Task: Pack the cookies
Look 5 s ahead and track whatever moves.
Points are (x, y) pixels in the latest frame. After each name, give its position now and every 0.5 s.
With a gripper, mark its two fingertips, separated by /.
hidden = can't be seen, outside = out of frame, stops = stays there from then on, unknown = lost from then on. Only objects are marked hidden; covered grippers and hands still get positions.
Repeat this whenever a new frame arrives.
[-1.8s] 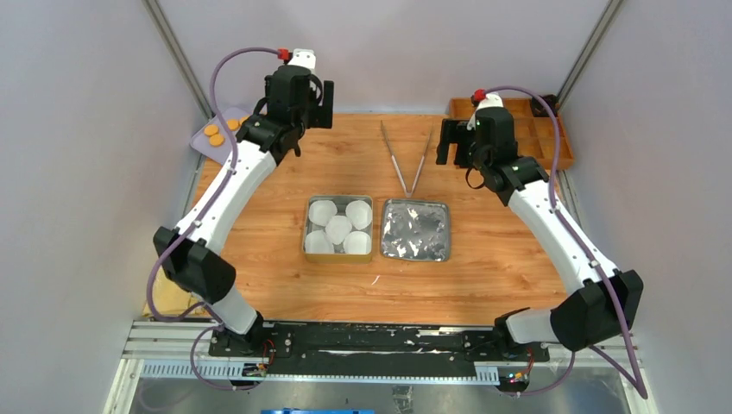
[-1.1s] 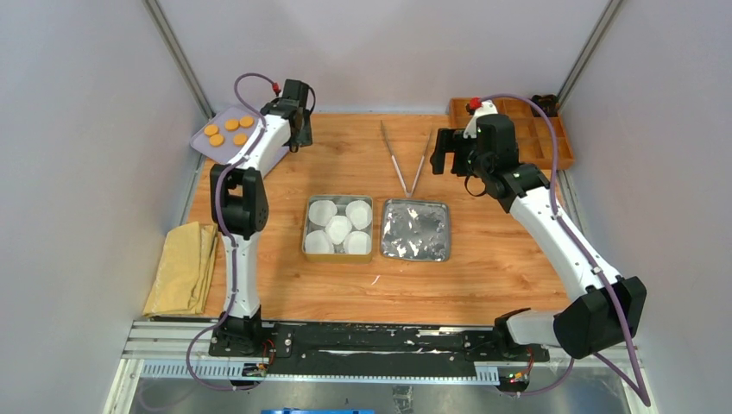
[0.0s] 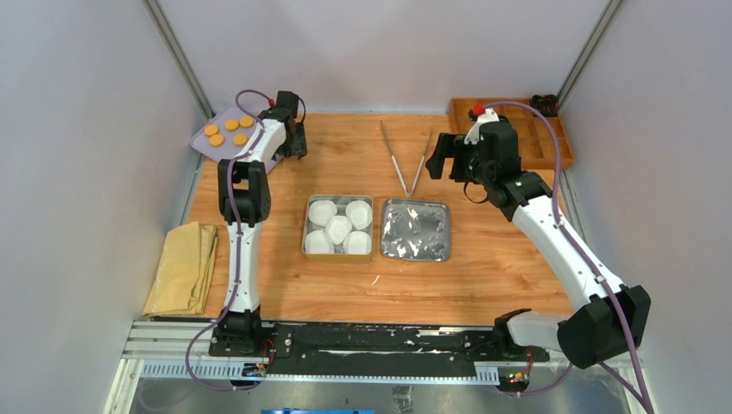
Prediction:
lavender tray: (240, 143) (247, 146) (281, 154) (322, 161) (345, 159) stops
metal tongs: (407, 161) (407, 161) (407, 161) (409, 161) (417, 161) (420, 161) (420, 161) (420, 161) (425, 167) (432, 160) (438, 146)
round orange cookie: hidden hidden hidden (332, 183) (353, 181) stops
round orange cookie: (216, 141) (222, 145) hidden hidden (327, 169) stops
round orange cookie: (239, 140) (244, 142) hidden hidden hidden (339, 159) hidden hidden hidden hidden hidden
round orange cookie: (212, 130) (214, 137) (244, 152) (281, 165) hidden hidden hidden hidden hidden hidden hidden
round orange cookie: (232, 125) (234, 129) (259, 143) (292, 155) hidden hidden hidden hidden hidden hidden hidden
round orange cookie: (246, 121) (248, 124) (268, 134) (296, 143) (321, 139) hidden hidden hidden hidden hidden hidden
robot's left gripper: (275, 159)/(298, 157) (289, 158)/(294, 157) (333, 162)/(335, 162) (369, 166)/(370, 166) (391, 161)/(400, 162) (362, 139)/(386, 143) (332, 143)/(364, 147) (326, 152)/(359, 156) (328, 152)/(360, 156) (331, 152)/(363, 156) (334, 152)/(365, 156)
robot's right gripper: (427, 163)/(459, 163) (431, 153)/(463, 154) (430, 158)/(461, 159) (432, 170)/(463, 171) (430, 183)/(460, 184) (418, 186)/(448, 186) (407, 184)/(435, 185) (407, 168)/(435, 170) (419, 178)/(438, 179) (426, 172)/(447, 171) (432, 161)/(455, 159)

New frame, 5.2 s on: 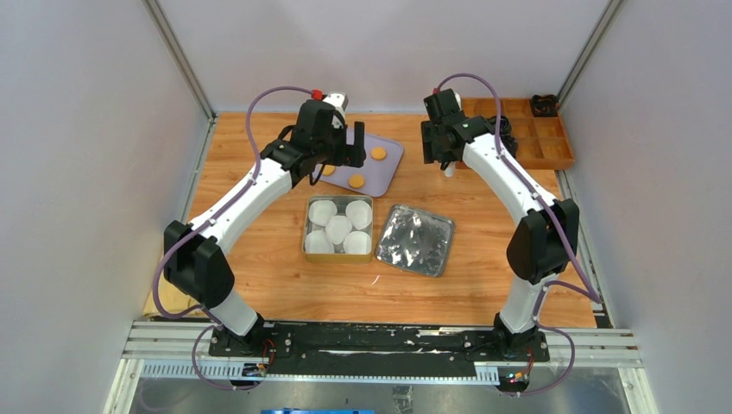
metal tongs: (441, 143) (408, 160) (396, 171) (395, 174) (391, 170) (392, 173) (392, 171) (391, 165) stops
robot's left gripper: (333, 151)/(365, 155) (327, 153)/(360, 157) (324, 154)/(357, 158) (323, 155)/(356, 159) (322, 156)/(354, 161) stops
robot's right gripper: (434, 159)/(457, 156) (406, 170)/(424, 166) (393, 181)/(411, 177) (394, 182)/(410, 178) (388, 179)/(402, 175) (392, 182)/(404, 178) (394, 181)/(406, 177) (393, 178)/(404, 174) (391, 178)/(403, 174) (391, 178)/(403, 174) (390, 170)/(402, 167)

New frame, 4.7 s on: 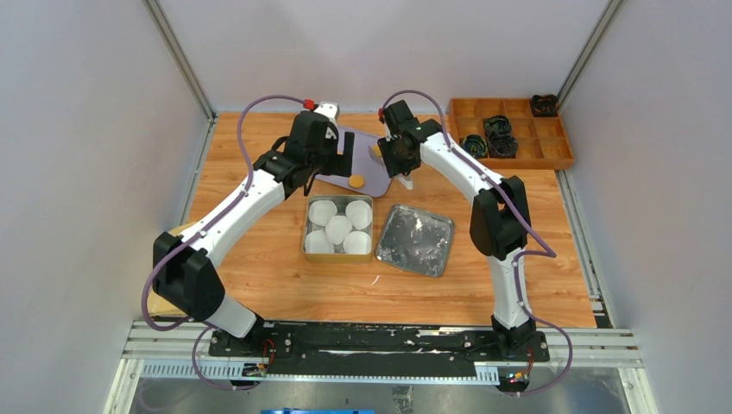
metal tongs: (390, 164) (390, 159) (389, 156) (389, 156) (389, 156) (393, 145) (392, 153) (381, 177) (385, 192) (390, 179) (389, 172)
robot's left gripper: (319, 158)/(351, 163) (325, 158)/(345, 161) (327, 158)/(343, 161) (327, 158)/(343, 160) (326, 157)/(344, 160) (325, 155)/(343, 157) (323, 153)/(343, 156) (300, 142)/(327, 143) stops
robot's right gripper: (391, 176)/(403, 172) (390, 170)/(402, 166) (389, 168)/(401, 164) (388, 167)/(400, 163) (387, 167)/(400, 163) (391, 161)/(405, 157) (392, 151)/(406, 146) (389, 194)/(401, 187) (393, 221)/(405, 213) (394, 191)/(405, 185) (391, 176)/(402, 172)

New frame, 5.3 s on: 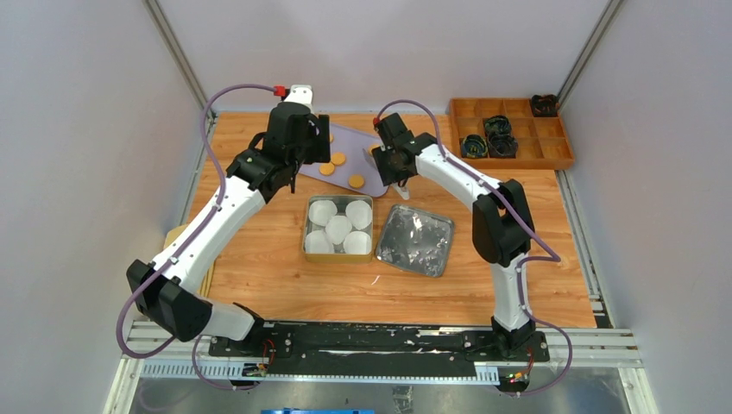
metal tongs: (387, 170) (387, 166) (389, 154) (393, 151) (398, 145) (421, 151) (443, 172) (431, 168) stops
robot's right gripper: (388, 182)/(401, 177) (387, 176)/(399, 172) (390, 161)/(402, 158) (392, 161)/(404, 158) (396, 157)/(408, 154) (422, 164)/(435, 161) (440, 192)/(453, 190) (427, 176)/(439, 175) (418, 181)/(442, 179) (419, 150)/(450, 148) (437, 141)/(438, 141)

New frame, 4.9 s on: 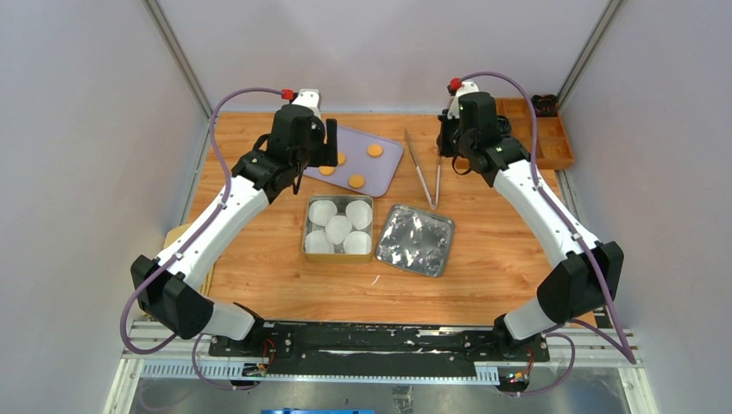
metal tongs: (428, 172) (428, 172) (428, 172) (428, 172) (428, 172) (428, 172) (429, 168) (436, 144) (436, 138) (428, 146) (411, 150)
robot's right gripper: (438, 141)/(438, 141) (410, 150)/(442, 143) (409, 169)/(439, 161) (411, 183)/(440, 177) (415, 173)/(444, 171) (415, 179)/(439, 177) (424, 179)/(435, 178) (433, 152)/(447, 151) (436, 150)/(455, 149) (423, 155)/(437, 153) (412, 159)/(424, 157)

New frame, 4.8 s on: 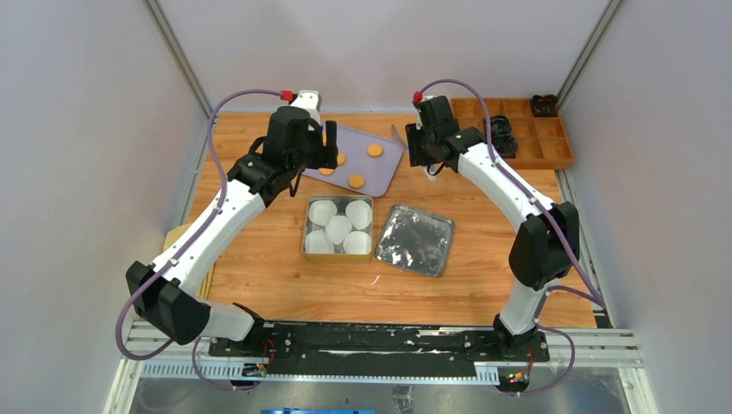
metal tongs: (415, 150) (405, 151) (399, 150) (399, 149) (403, 153) (402, 157) (396, 167) (393, 167) (391, 161) (389, 155) (379, 182)
round orange cookie: (374, 151) (374, 151) (374, 151) (374, 151) (374, 151) (374, 151) (374, 151) (375, 150) (376, 149) (373, 144) (356, 169)
robot's left gripper: (309, 147)/(337, 150) (309, 147)/(336, 150) (309, 147)/(336, 150) (308, 147)/(335, 149) (308, 148)/(335, 151) (307, 148)/(335, 151) (307, 148)/(335, 151) (306, 148)/(335, 150) (305, 148)/(333, 150) (304, 147)/(332, 150) (281, 133)/(312, 131)
robot's right gripper: (413, 159)/(426, 156) (405, 162)/(417, 159) (397, 160)/(408, 157) (395, 160)/(407, 156) (410, 164)/(422, 160) (400, 168)/(413, 164) (394, 177)/(406, 173) (391, 178)/(404, 173) (391, 176)/(402, 172) (388, 164)/(400, 160) (382, 196)/(394, 189)

